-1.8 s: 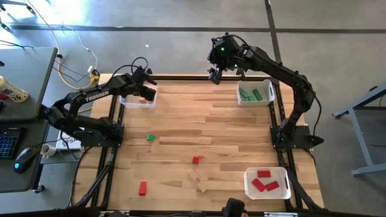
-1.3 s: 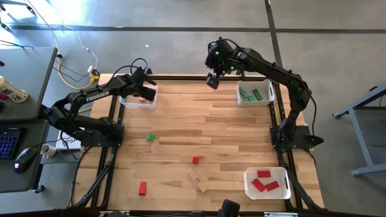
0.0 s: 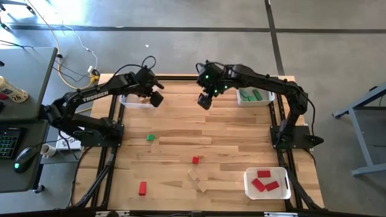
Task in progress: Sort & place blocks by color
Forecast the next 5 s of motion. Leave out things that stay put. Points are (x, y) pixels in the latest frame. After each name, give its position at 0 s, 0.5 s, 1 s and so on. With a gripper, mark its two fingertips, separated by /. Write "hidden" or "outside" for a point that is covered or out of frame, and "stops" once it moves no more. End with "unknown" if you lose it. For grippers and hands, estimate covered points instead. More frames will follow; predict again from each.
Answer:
robot's left gripper: (153, 91)/(158, 96) (156, 103)/(160, 110) (152, 107)/(156, 115) (148, 112)/(152, 119) (148, 115)/(152, 123) stops
robot's right gripper: (199, 100)/(203, 92) (195, 126)/(199, 117) (196, 149)/(197, 138) (193, 161)/(194, 151) (193, 164)/(194, 155) (192, 163)/(194, 154) (195, 164)/(196, 154) (195, 162)/(196, 158) (206, 160)/(207, 156) (218, 152)/(218, 148) (219, 143)/(220, 139)

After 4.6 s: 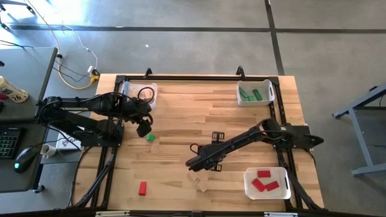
small red cube: hidden hidden hidden hidden hidden hidden hidden (254, 184) (253, 189) (252, 193) (252, 193)
robot's left gripper: (148, 116)/(152, 124) (148, 116)/(151, 124) (146, 116)/(149, 124) (146, 116)/(150, 123) (146, 116)/(150, 123) (146, 116)/(150, 123) (146, 121)/(150, 127) (145, 121)/(151, 127) (147, 120)/(148, 128) (149, 121)/(148, 130) (151, 127)/(150, 135)
robot's right gripper: (219, 150)/(219, 146) (219, 143)/(220, 139) (230, 139)/(231, 135) (248, 145)/(250, 142) (258, 171)/(260, 168) (262, 181)/(264, 178) (257, 184)/(259, 180) (255, 191)/(259, 185) (253, 184)/(258, 178) (243, 152)/(249, 147) (236, 132)/(243, 128)

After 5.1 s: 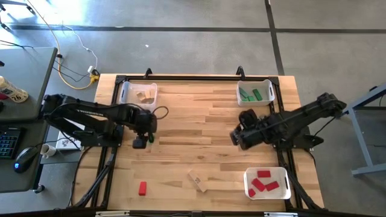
small green cube: (151, 137) (151, 137) hidden hidden hidden (176, 139) (189, 131) (200, 121) (200, 110) (200, 105) (200, 105)
robot's left gripper: (150, 130)/(149, 138) (149, 130)/(148, 139) (150, 131)/(150, 140) (151, 133)/(150, 141) (152, 139)/(152, 143) (175, 140)/(176, 143) (195, 133)/(195, 135) (202, 123)/(202, 125) (203, 107)/(202, 108) stops
robot's right gripper: (235, 130)/(242, 126) (230, 124)/(237, 120) (229, 124)/(236, 119) (229, 125)/(236, 120) (229, 125)/(235, 119) (229, 125)/(235, 119) (228, 123)/(233, 114) (216, 121)/(217, 110) (205, 113)/(206, 102) (201, 112)/(202, 100) (200, 113)/(200, 101)

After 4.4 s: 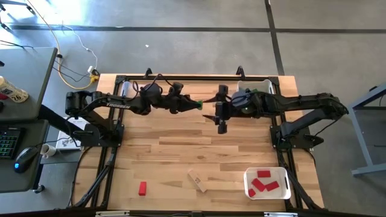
small green cube: (200, 105) (200, 105) (200, 106) (200, 106) (202, 106) (205, 104) (214, 99) (222, 96) hidden hidden hidden
robot's left gripper: (202, 105)/(201, 106) (202, 106)/(201, 107) (203, 106)/(201, 106) (203, 107)/(201, 107) (204, 106)/(202, 107) (205, 106)/(204, 107) (203, 102)/(203, 104) (198, 90)/(199, 94) (190, 92)/(193, 97) (185, 88)/(189, 94) (182, 82)/(186, 88)
robot's right gripper: (202, 114)/(203, 103) (200, 113)/(200, 101) (198, 113)/(198, 101) (197, 112)/(197, 100) (198, 111)/(198, 103) (202, 109)/(203, 102) (211, 102)/(213, 96) (223, 96)/(228, 92) (238, 89)/(244, 87) (247, 90)/(253, 90) (247, 91)/(253, 90)

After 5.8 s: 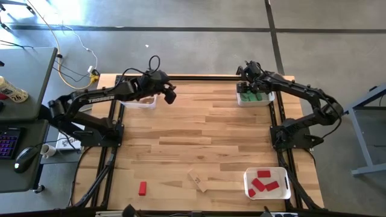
robot's left gripper: (170, 81)/(176, 87) (161, 87)/(167, 93) (160, 89)/(166, 95) (153, 99)/(158, 104) (145, 106)/(151, 111) (146, 113)/(153, 118) (147, 117)/(153, 122) stops
robot's right gripper: (243, 89)/(253, 89) (229, 94)/(239, 92) (209, 105)/(217, 102) (202, 107)/(210, 101) (202, 130)/(209, 123) (198, 151)/(205, 143) (196, 164)/(203, 155) (190, 163)/(197, 154) (190, 169)/(197, 161) (189, 171)/(197, 163) (189, 179)/(196, 171)

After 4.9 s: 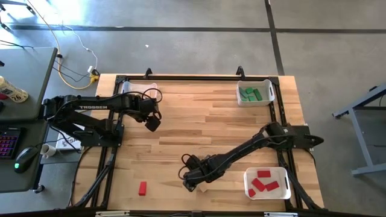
long natural wood block: (197, 181) (196, 180) (196, 178) hidden hidden hidden (187, 118) (190, 101) (193, 84) (192, 74) (184, 76)
robot's left gripper: (145, 118)/(152, 123) (145, 118)/(152, 123) (145, 118)/(152, 123) (145, 118)/(152, 123) (146, 119)/(152, 125) (155, 127)/(158, 133) (170, 124)/(170, 130) (182, 105)/(183, 112) (183, 93)/(185, 101) (183, 81)/(187, 89) (181, 78)/(185, 85)
robot's right gripper: (189, 178)/(197, 170) (191, 179)/(198, 171) (198, 173)/(205, 166) (201, 171)/(205, 167) (199, 165)/(202, 162) (193, 152)/(196, 149) (191, 127)/(193, 124) (191, 100)/(194, 97) (190, 75)/(194, 73) (188, 66)/(192, 65) (179, 69)/(182, 68)

